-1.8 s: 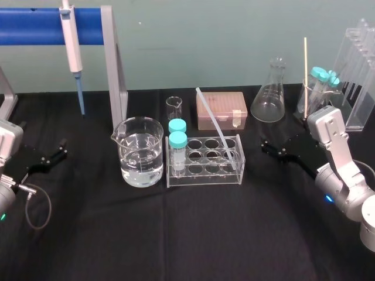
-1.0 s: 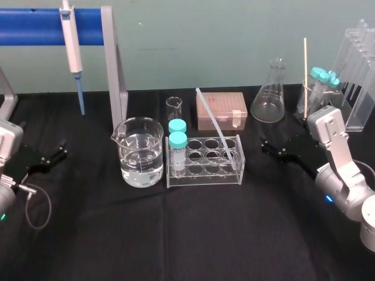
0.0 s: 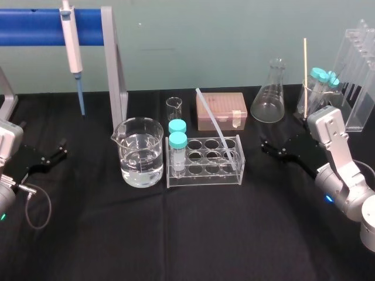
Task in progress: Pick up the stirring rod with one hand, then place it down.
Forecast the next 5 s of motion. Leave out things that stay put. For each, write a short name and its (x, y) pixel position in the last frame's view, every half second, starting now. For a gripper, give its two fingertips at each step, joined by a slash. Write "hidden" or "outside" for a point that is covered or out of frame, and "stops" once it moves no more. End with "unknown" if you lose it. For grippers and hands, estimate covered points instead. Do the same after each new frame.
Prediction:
robot's right gripper: (261, 133)/(292, 115) (260, 130)/(291, 112) (242, 122)/(272, 98) (223, 112)/(249, 86) (211, 104)/(233, 78) (200, 108)/(219, 85) (195, 117)/(213, 96) (193, 117)/(211, 97) (194, 117)/(211, 96) (196, 113)/(207, 100) (202, 109)/(205, 105)

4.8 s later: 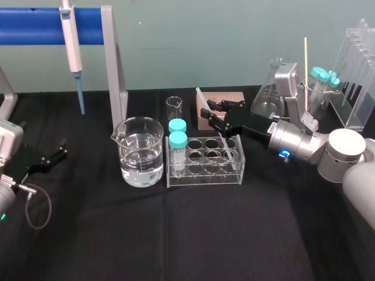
translucent white stirring rod: (217, 129) (218, 128) (219, 128) (224, 111) (228, 78) (240, 76) (239, 80) (239, 85) (239, 89) stops
robot's right gripper: (200, 110)/(206, 103) (204, 108)/(205, 106) (204, 108)/(205, 106) (210, 88)/(211, 86) (216, 55)/(218, 53) (231, 54)/(234, 52) (232, 68)/(235, 66) stops

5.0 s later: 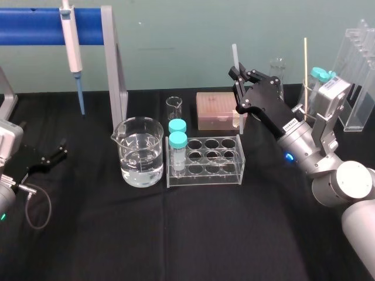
translucent white stirring rod: (239, 89) (239, 89) (239, 89) (239, 89) (239, 89) (239, 89) (233, 94) (229, 97) (225, 103) (221, 110) (221, 116)
robot's right gripper: (232, 67)/(234, 65) (232, 67)/(234, 65) (232, 67)/(234, 65) (232, 67)/(234, 65) (232, 67)/(234, 65) (232, 67)/(234, 65) (224, 72)/(227, 70) (219, 76)/(221, 74) (215, 82)/(218, 80) (212, 89)/(214, 88) (210, 96)/(212, 94)

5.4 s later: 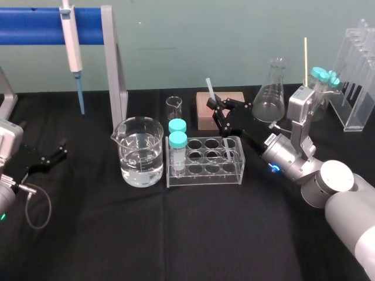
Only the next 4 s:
translucent white stirring rod: (221, 119) (219, 124) (217, 129) stops
robot's right gripper: (208, 99)/(210, 97) (209, 99)/(211, 97) (204, 100)/(213, 93) (198, 105)/(217, 88) (199, 99)/(224, 79) (236, 64)/(269, 53) (256, 83)/(288, 80) (254, 99)/(286, 96) (254, 98)/(286, 95)

